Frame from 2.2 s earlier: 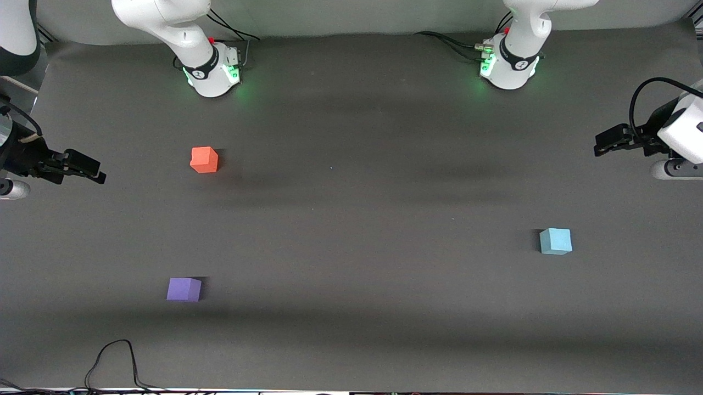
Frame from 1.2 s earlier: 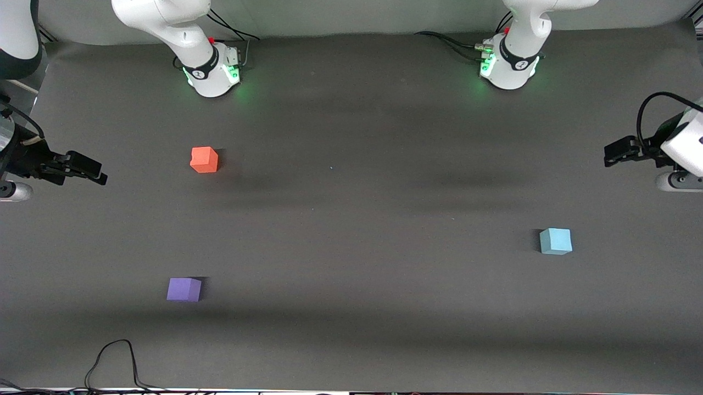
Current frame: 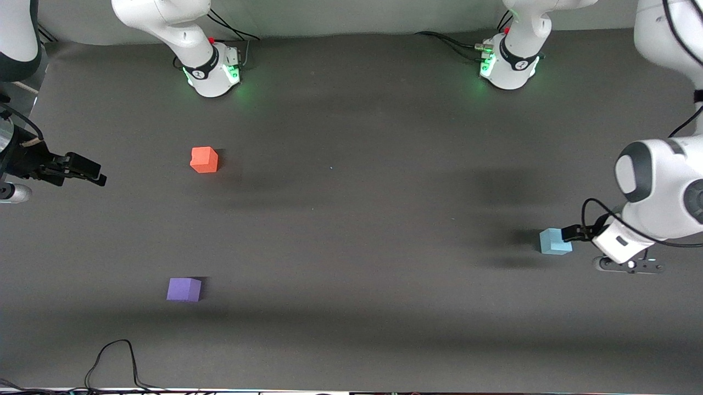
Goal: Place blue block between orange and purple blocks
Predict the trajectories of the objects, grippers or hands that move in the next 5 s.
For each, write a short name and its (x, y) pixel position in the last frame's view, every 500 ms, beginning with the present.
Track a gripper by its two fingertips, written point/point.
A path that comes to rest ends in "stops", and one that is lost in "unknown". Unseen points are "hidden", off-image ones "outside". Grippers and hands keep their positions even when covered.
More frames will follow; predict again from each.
light blue block: (556, 241) (556, 241) (556, 241) (587, 231) (511, 204) hidden hidden hidden hidden (328, 185) (328, 185)
robot's left gripper: (566, 239)/(601, 241) (543, 244)/(574, 246) (546, 245)/(564, 246) (577, 236)/(597, 237) (524, 215)/(546, 212) (363, 181)/(384, 178) (316, 180)/(332, 178) (319, 189)/(335, 187) (320, 199)/(350, 194) (437, 231)/(472, 223) (560, 207)/(599, 202)
robot's right gripper: (65, 182)/(104, 182) (65, 183)/(104, 183) (66, 182)/(105, 182) (66, 183)/(105, 183) (67, 183)/(105, 183) (67, 183)/(105, 183) (71, 185)/(110, 185) (77, 190)/(115, 190) (91, 191)/(130, 189) (197, 189)/(234, 182) (310, 184)/(343, 178)

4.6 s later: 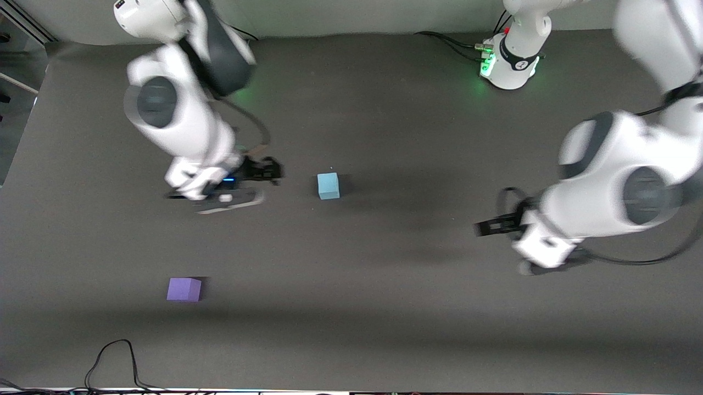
light blue block: (328, 185) (328, 185) (328, 185) (328, 185) (328, 185) (313, 187) (229, 202) (189, 216) (194, 224) (199, 225) (200, 225)
robot's left gripper: (479, 229)/(515, 221) (571, 202)/(612, 197) (587, 184)/(631, 182) (583, 172)/(628, 171) (590, 159)/(636, 159) (594, 153)/(640, 153) stops
robot's right gripper: (235, 189)/(271, 182) (317, 184)/(348, 178) (307, 193)/(336, 189) (313, 187)/(341, 183) (312, 186)/(336, 183) (307, 187)/(324, 186) (211, 201)/(229, 200) (173, 217)/(189, 216) (184, 225)/(199, 223) (190, 224)/(205, 223) (181, 226)/(209, 223)

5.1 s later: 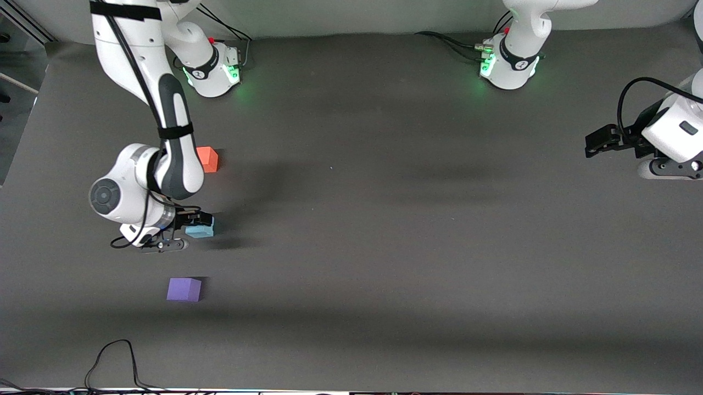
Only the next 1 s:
robot's right gripper: (180, 226)/(208, 223) (162, 225)/(191, 220) (152, 205)/(189, 200)

